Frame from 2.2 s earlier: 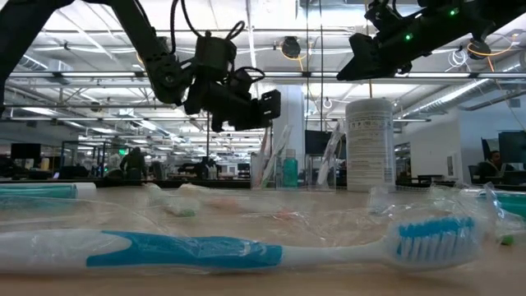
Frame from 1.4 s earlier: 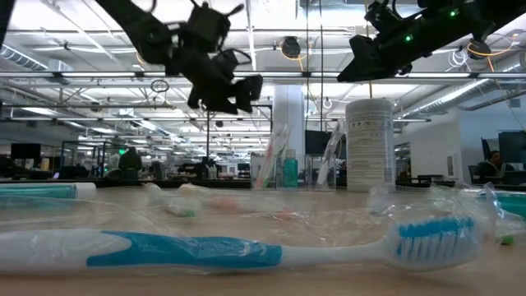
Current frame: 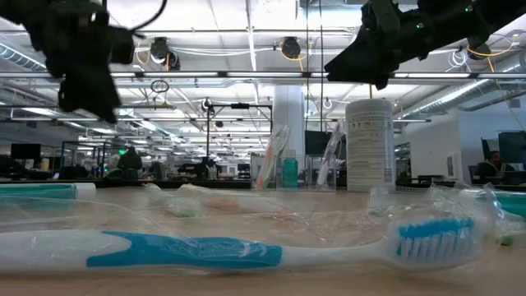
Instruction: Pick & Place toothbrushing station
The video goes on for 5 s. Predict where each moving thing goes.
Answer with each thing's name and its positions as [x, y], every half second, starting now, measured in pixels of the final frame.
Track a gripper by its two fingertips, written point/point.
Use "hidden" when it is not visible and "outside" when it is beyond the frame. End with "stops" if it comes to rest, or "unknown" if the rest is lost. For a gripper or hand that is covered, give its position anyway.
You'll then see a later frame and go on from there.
small teal mouthwash bottle: [43, 196] [42, 196] [39, 196] [38, 196] [227, 87] [269, 90] [290, 125] [291, 143] [288, 148] [290, 154] [289, 160]
robot's left gripper: [114, 125]/[116, 109] [85, 179]/[83, 170] [71, 208]/[73, 206] [78, 206]/[82, 205] [240, 74]/[248, 66] [269, 75]/[276, 70] [297, 106]/[305, 103] [289, 128]/[297, 127] [294, 133]/[302, 131] [294, 133]/[302, 131] [290, 145]/[298, 145]
robot's right gripper: [328, 68]/[330, 76] [326, 63]/[329, 71] [326, 61]/[328, 68] stops

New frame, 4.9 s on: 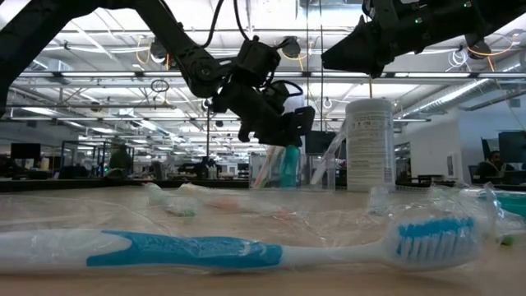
small teal mouthwash bottle: [291, 158] [283, 169] stops
wrapped green toothbrush: [490, 217] [490, 217] [490, 217] [490, 217] [490, 217] [490, 217] [490, 217] [483, 204] [448, 136] [406, 129] [363, 137]
robot's left gripper: [292, 145]/[300, 144] [284, 151]/[296, 151] [281, 122]/[294, 120] [217, 77]/[224, 69] [158, 75]/[165, 69] [154, 103]/[161, 99] [171, 92]/[177, 86] [173, 91]/[178, 85] [185, 80]/[191, 72] stops
robot's right gripper: [325, 58]/[327, 64] [325, 58]/[327, 64] [326, 62]/[328, 68] [333, 75]/[334, 82] [363, 91]/[363, 102] [435, 146]/[437, 153] [465, 157]/[461, 164] [485, 209]/[477, 206] [403, 122]/[403, 123] outside [307, 84]/[308, 84]

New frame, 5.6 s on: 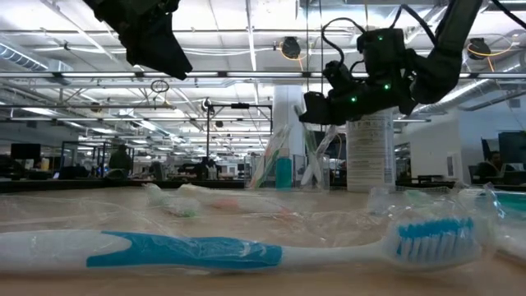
wrapped green toothbrush: [311, 146] [318, 146] [323, 148] stops
wrapped blue toothbrush: [234, 249] [234, 249] [234, 249] [234, 249] [234, 249] [235, 250] [232, 227] [216, 92] [259, 22] [270, 90] [272, 130]
robot's left gripper: [187, 78]/[192, 71] [186, 80]/[191, 70] [181, 78]/[186, 62] [211, 35]/[212, 6] [267, 64]/[266, 25] [321, 177]/[338, 137] [304, 262]/[312, 272] [295, 45]/[295, 44] outside [271, 65]/[271, 65] [271, 115]/[271, 115]
robot's right gripper: [306, 119]/[306, 119] [326, 122]/[331, 121] [340, 94]/[344, 95] [341, 52]/[340, 57] [344, 55]/[342, 60] [345, 59]/[343, 64] [348, 66]/[347, 73] [348, 66]/[347, 72] [348, 66]/[347, 72] [348, 67]/[347, 73] [350, 71]/[349, 77]

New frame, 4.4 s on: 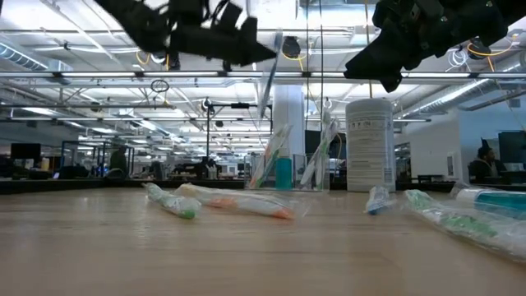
wrapped blue toothbrush: [270, 76] [272, 131] [268, 131] [255, 149] [255, 149] [256, 149] [261, 151] stops
robot's left gripper: [276, 54]/[276, 54] [272, 108]/[273, 108] [267, 88]/[267, 88] [257, 133]/[257, 133] [257, 134]/[258, 134] [255, 143]/[264, 140] [239, 104]/[247, 99] [237, 102]/[243, 96] [244, 93]/[250, 86] [248, 87]/[253, 78] [220, 71]/[222, 59]
robot's right gripper: [348, 66]/[347, 73] [349, 68]/[347, 73] [358, 84]/[356, 89] [358, 84]/[356, 89] [358, 84]/[356, 89] [360, 88]/[359, 94] [402, 140]/[406, 143] [392, 155]/[396, 161] [369, 97]/[369, 105] [374, 85]/[371, 102] outside

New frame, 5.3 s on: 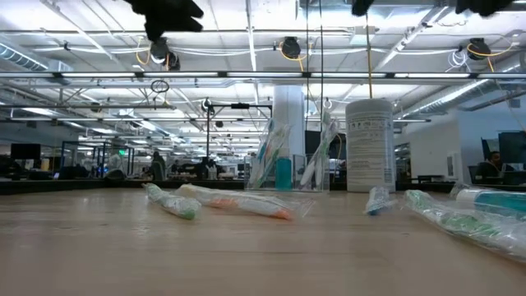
wrapped blue toothbrush: [378, 201] [380, 201] [382, 201] [393, 192] [327, 108] [310, 90] [308, 100] [306, 136] [312, 145] stops
robot's left gripper: [203, 29]/[203, 17] [195, 34]/[195, 23] [199, 39]/[200, 29] [200, 38]/[200, 27] [199, 34]/[199, 23] [199, 33]/[199, 21] [200, 31]/[201, 20] [204, 26]/[203, 15] [203, 27]/[204, 14] [203, 28]/[204, 14] [198, 37]/[198, 19]
robot's right gripper: outside [410, 172]/[419, 174] [378, 190]/[390, 196] [365, 181]/[365, 181] [307, 70]/[307, 70] [310, 50]/[310, 50] [303, 75]/[303, 75] [307, 103]/[307, 103] [318, 114]/[319, 113] [318, 109]/[323, 105] [352, 89]/[355, 92]

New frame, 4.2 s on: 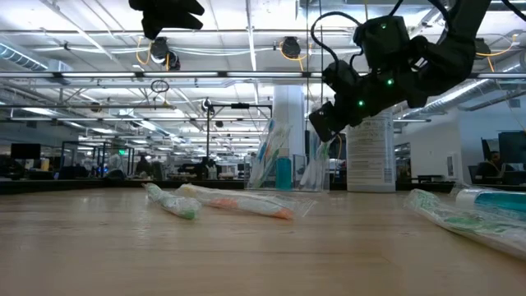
wrapped orange toothbrush: hidden hidden hidden hidden hidden hidden hidden [12, 177] [205, 58] [244, 80] [264, 120]
robot's left gripper: [203, 27]/[204, 14] [202, 27]/[203, 13] [190, 39]/[187, 17] [108, 72]/[104, 46] outside outside outside [2, 183]/[4, 181] [208, 29]/[208, 28] [239, 52]/[239, 52] [263, 104]/[263, 104]
robot's right gripper: [321, 122]/[323, 121] [326, 103]/[332, 98] [388, 81]/[385, 93] [405, 114]/[402, 125] [401, 108]/[396, 118] [402, 110]/[395, 117] [402, 110]/[394, 117] [402, 110]/[393, 116] [387, 101]/[380, 106] [377, 99]/[372, 103] [376, 100]/[371, 104]

